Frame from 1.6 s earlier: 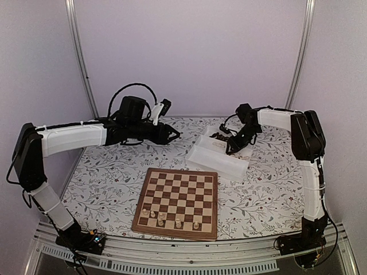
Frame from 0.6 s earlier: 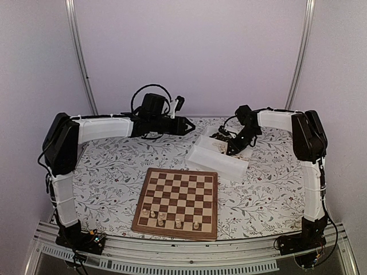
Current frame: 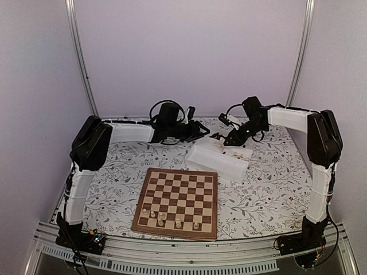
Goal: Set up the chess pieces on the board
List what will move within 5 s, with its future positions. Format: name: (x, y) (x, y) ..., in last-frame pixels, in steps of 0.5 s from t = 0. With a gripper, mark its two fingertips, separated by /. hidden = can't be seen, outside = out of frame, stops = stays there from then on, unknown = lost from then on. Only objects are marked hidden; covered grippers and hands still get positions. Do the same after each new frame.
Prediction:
light wooden chess knight: (223, 143) (221, 143) (217, 141) (204, 144) (172, 172) hidden hidden hidden hidden hidden hidden
robot's left gripper: (204, 135)/(209, 132) (215, 142)/(220, 138) (219, 139)/(220, 138) (204, 130)/(206, 130) (166, 156)/(167, 157) (155, 203)/(156, 205) (153, 215)/(155, 217) (150, 216)/(152, 218) (151, 217)/(153, 218) (152, 217)/(155, 218) (149, 214)/(156, 219)
robot's right gripper: (225, 144)/(226, 143) (221, 143)/(222, 141) (220, 145)/(221, 142) (224, 135)/(233, 122) (244, 135)/(253, 128) (242, 147)/(248, 140) (242, 147)/(247, 141) (242, 148)/(247, 142) (241, 150)/(246, 144) stops

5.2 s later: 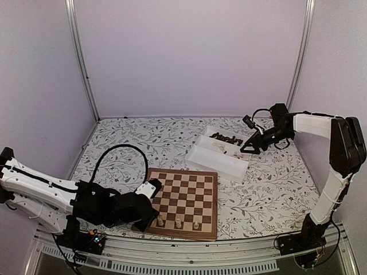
light wooden chess bishop: (221, 149) (221, 149) (221, 149) (221, 149) (221, 149) (221, 149) (222, 149) (223, 149) (219, 136) (214, 137) (211, 140)
robot's left gripper: (150, 208)/(158, 214) (150, 147)/(162, 151) (174, 133)/(182, 135) (178, 135)/(185, 137) (177, 139)/(185, 141) (177, 141)/(184, 143) (177, 141)/(185, 143) (182, 138)/(189, 139) (197, 134)/(203, 132) (205, 135)/(210, 131) (209, 137)/(213, 133)
robot's right gripper: (241, 151)/(246, 145) (241, 142)/(246, 138) (228, 144)/(231, 141) (223, 146)/(227, 143) (223, 146)/(228, 142) (222, 149)/(226, 145) (224, 153)/(226, 151) (225, 153)/(227, 151) (221, 138)/(222, 137) (217, 142)/(217, 140) (214, 145)/(214, 143)

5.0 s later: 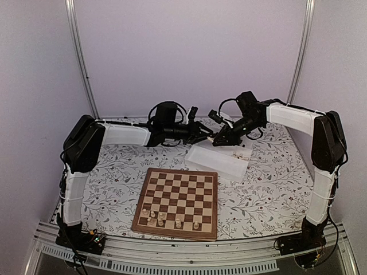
light wooden chess bishop: (211, 140) (211, 139) (212, 139) (210, 138) (197, 139) (189, 176) (186, 205) (188, 212) (188, 217) (188, 221) (188, 223)
robot's left gripper: (209, 137)/(213, 133) (210, 136)/(213, 134) (211, 137)/(212, 135) (210, 137)/(211, 136) (193, 132)/(194, 132) (190, 173)/(192, 175) (190, 197)/(192, 200) (191, 208)/(192, 211) (193, 211)/(194, 214) (192, 216)/(193, 219) (192, 219)/(193, 222)
robot's right gripper: (214, 145)/(214, 143) (214, 143)/(215, 141) (214, 143)/(215, 141) (216, 145)/(219, 137) (236, 154)/(242, 142) (246, 158)/(256, 144) (247, 154)/(259, 140) (247, 154)/(258, 140) (246, 156)/(257, 142) (246, 158)/(256, 144) (245, 159)/(256, 145)

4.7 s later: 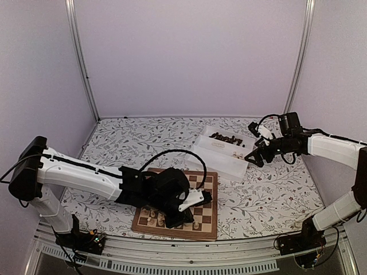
robot's left gripper: (192, 218)/(192, 221) (192, 220)/(193, 223) (192, 220)/(193, 226) (197, 197)/(199, 205) (189, 134)/(199, 144) (192, 131)/(202, 139) (193, 135)/(203, 142) (193, 136)/(204, 143) (186, 141)/(196, 146) (186, 141)/(196, 145) (186, 145)/(196, 149)
robot's right gripper: (246, 158)/(256, 145) (245, 160)/(255, 146) (245, 161)/(255, 147) (246, 136)/(259, 123) (238, 139)/(244, 132) (235, 152)/(240, 148) (232, 155)/(236, 152) (231, 155)/(234, 153) (224, 139)/(227, 137) (217, 146)/(220, 143) (218, 148)/(222, 145)

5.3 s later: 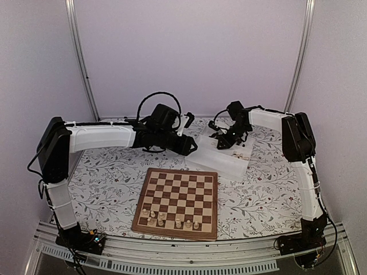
light wooden chess rook: (216, 144) (216, 144) (216, 144) (216, 144) (216, 144) (215, 143) (213, 134) (209, 133) (203, 136) (185, 155) (156, 199)
light wooden chess piece: (221, 146) (221, 146) (221, 146) (221, 146) (221, 146) (221, 145) (219, 136) (215, 136) (214, 139) (218, 144) (222, 146)
robot's left gripper: (187, 144)/(196, 148) (187, 145)/(197, 149) (188, 146)/(197, 149) (188, 146)/(197, 149) (188, 146)/(197, 150) (186, 141)/(196, 142) (196, 134)/(203, 130) (202, 134)/(206, 128) (205, 131)/(206, 130) (187, 136)/(189, 135) (151, 199)/(153, 200)
robot's right gripper: (219, 148)/(221, 146) (219, 144)/(222, 141) (219, 144)/(222, 140) (218, 151)/(223, 146) (219, 149)/(221, 146) (222, 146)/(223, 145) (218, 135)/(219, 134) (214, 139)/(214, 138) (213, 139)/(213, 138) (221, 148)/(222, 147) (224, 149)/(225, 148)

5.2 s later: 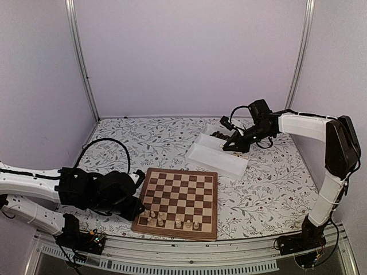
light wooden chess piece: (222, 147) (222, 147) (222, 147) (222, 147) (222, 147) (218, 148) (213, 147) (211, 151) (209, 152) (209, 153) (210, 139)
robot's left gripper: (141, 208)/(144, 209) (138, 214)/(141, 214) (141, 216)/(143, 217) (142, 217)/(145, 218) (139, 217)/(146, 220) (142, 163)/(153, 163) (199, 148)/(206, 147) (206, 149)/(210, 147) (205, 150)/(210, 148) (206, 151)/(210, 150) (209, 149)/(211, 148)
robot's right gripper: (224, 149)/(225, 148) (224, 150)/(225, 148) (224, 149)/(225, 148) (225, 149)/(225, 148) (225, 149)/(225, 148) (224, 149)/(224, 148) (215, 149)/(215, 147) (212, 154)/(212, 152) (211, 155)/(211, 153) (211, 155)/(211, 153) (212, 155)/(212, 150)

